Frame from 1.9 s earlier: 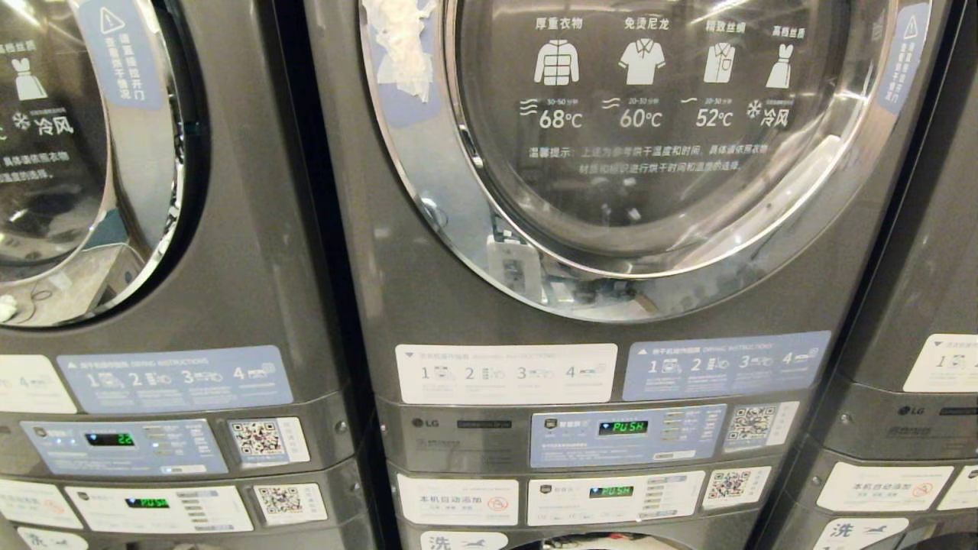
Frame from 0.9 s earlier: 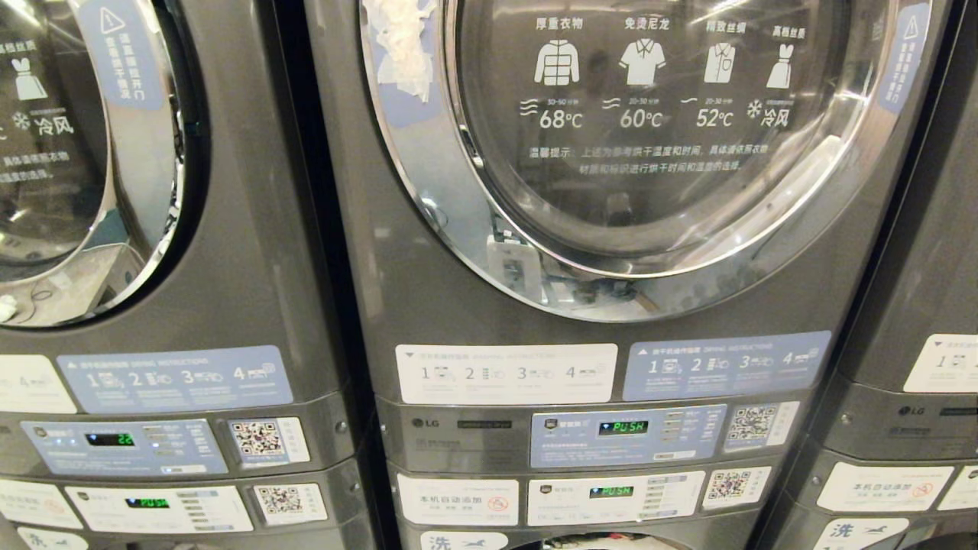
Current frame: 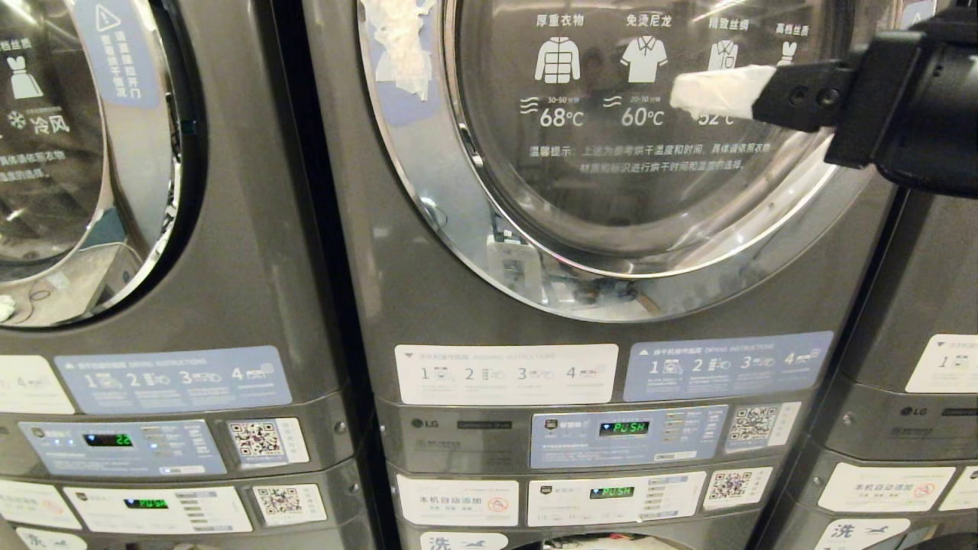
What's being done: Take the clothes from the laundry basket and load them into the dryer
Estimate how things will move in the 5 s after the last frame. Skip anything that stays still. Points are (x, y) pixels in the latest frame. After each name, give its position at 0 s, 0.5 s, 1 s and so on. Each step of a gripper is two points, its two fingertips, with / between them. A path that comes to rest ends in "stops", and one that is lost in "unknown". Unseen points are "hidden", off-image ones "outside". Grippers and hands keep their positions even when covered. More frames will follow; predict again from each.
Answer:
right gripper: (669, 99)/(675, 82) (477, 48)/(482, 29) (424, 67)/(428, 51) (381, 91)/(383, 79) (358, 111)/(359, 99) (340, 130)/(341, 118) (325, 136)/(325, 121) (369, 186)/(369, 167) (568, 160)/(574, 129) outside outside

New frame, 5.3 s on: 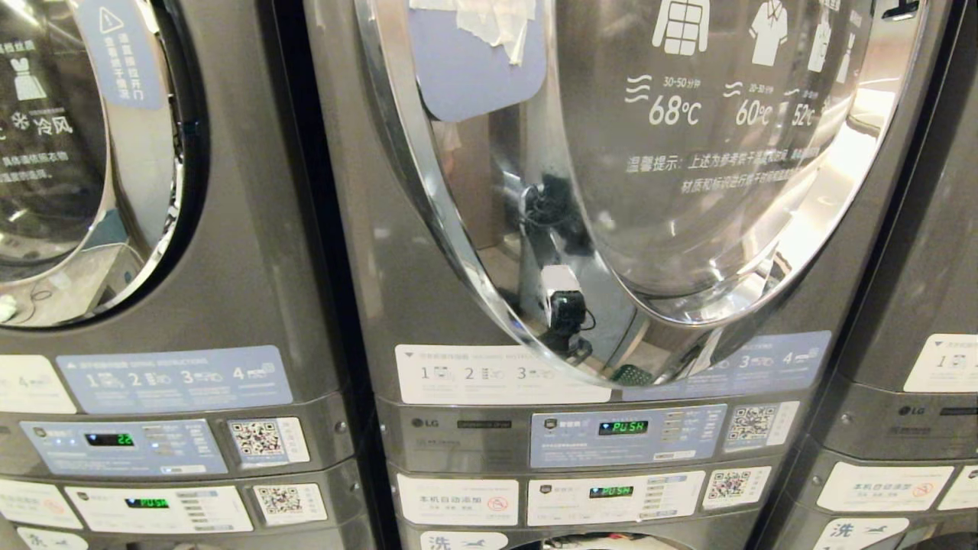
round chrome-rimmed dryer door: (653, 27) (653, 27) (653, 27) (653, 27) (653, 27) (653, 27) (653, 27) (624, 27) (512, 27) (370, 27) (252, 29)

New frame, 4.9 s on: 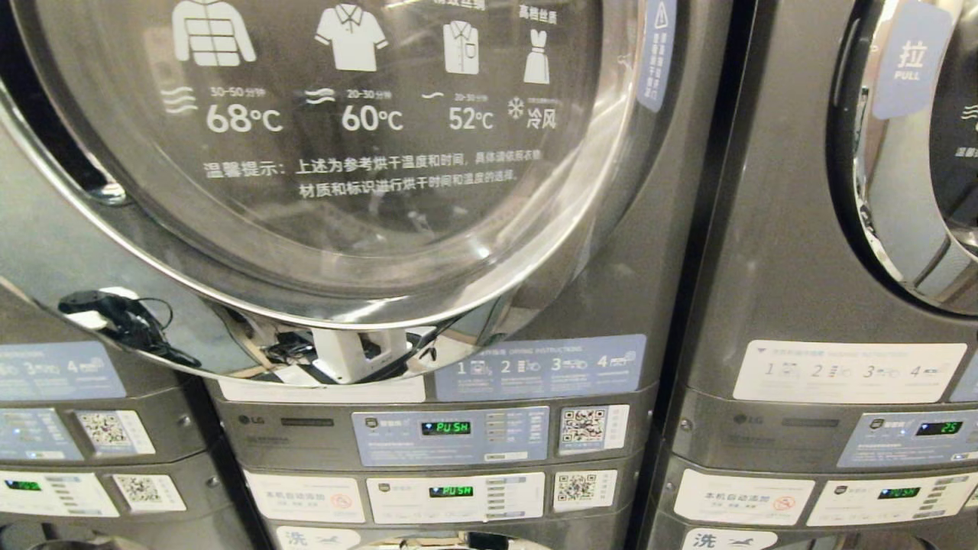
round chrome-rimmed dryer door: (283, 27) (203, 31) (192, 31) (243, 36) (293, 42) stops
left gripper: outside outside outside outside outside outside outside outside (5, 215)/(12, 228) (36, 181)/(43, 194) (61, 169)/(69, 183)

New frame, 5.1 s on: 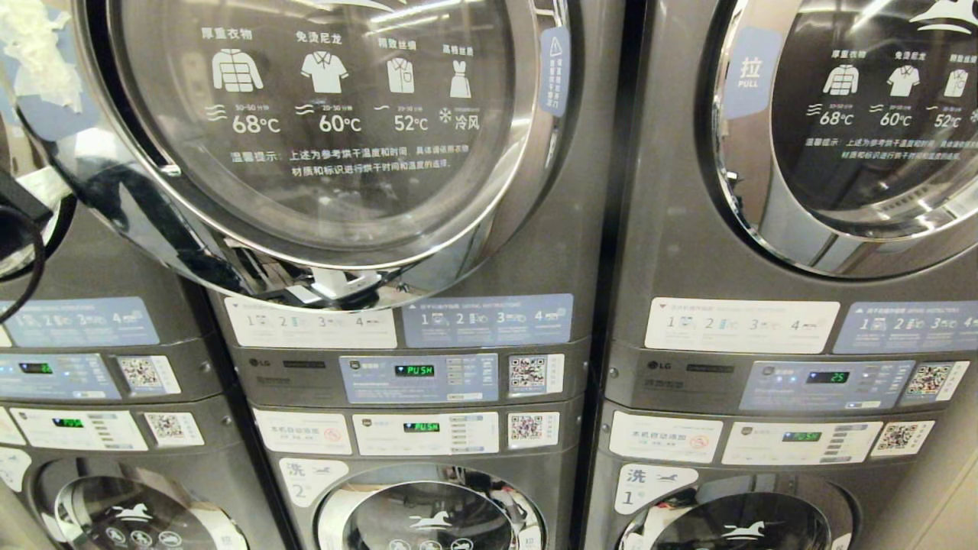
round chrome-rimmed dryer door: (293, 41) (287, 38) (280, 33) (308, 28) (433, 29) (558, 30) (686, 32) (806, 40) (844, 50) (857, 54) (860, 55)
left gripper: (67, 168)/(75, 182) (71, 173)/(79, 189) (66, 189)/(74, 205) (61, 220)/(71, 237) (58, 250)/(72, 268) (55, 279)/(73, 299) (53, 301)/(73, 322) outside outside outside outside

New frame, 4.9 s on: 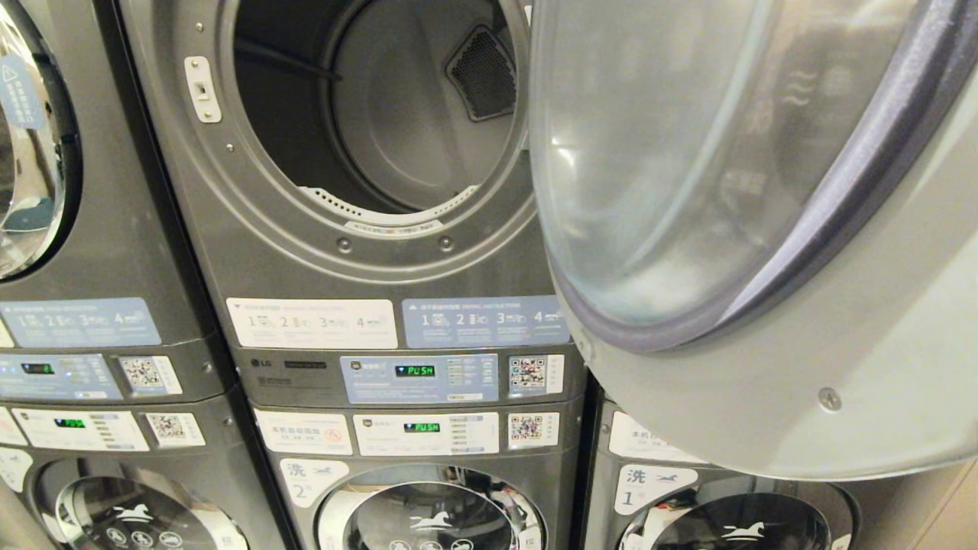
round chrome-rimmed dryer door: (860, 55) (860, 55) (860, 55) (860, 55) (860, 55) (860, 55) (860, 55) (860, 55) (858, 55) (698, 38) (284, 38)

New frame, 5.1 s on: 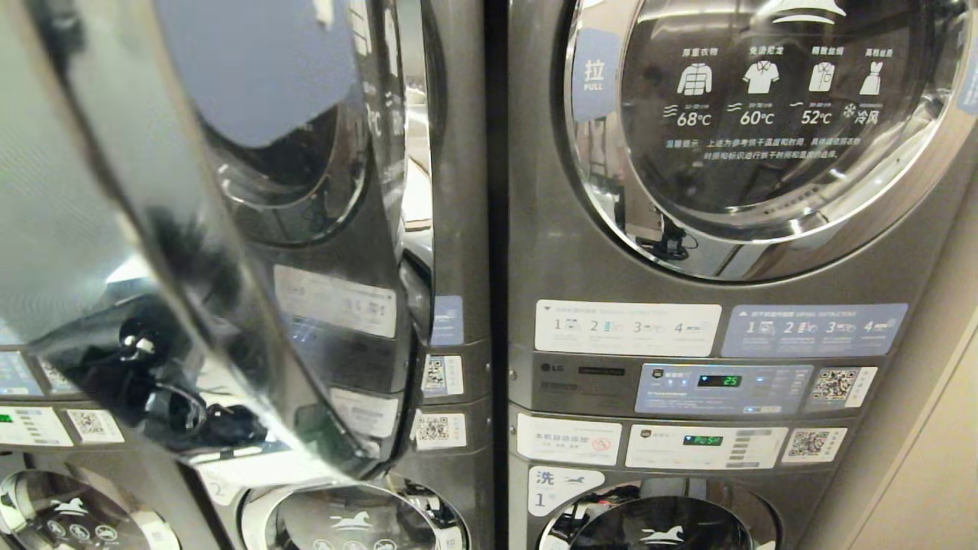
round chrome-rimmed dryer door: (229, 38) (228, 38) (226, 38) (225, 38) (225, 38) (228, 39) (283, 44) (337, 49) (376, 53) stops

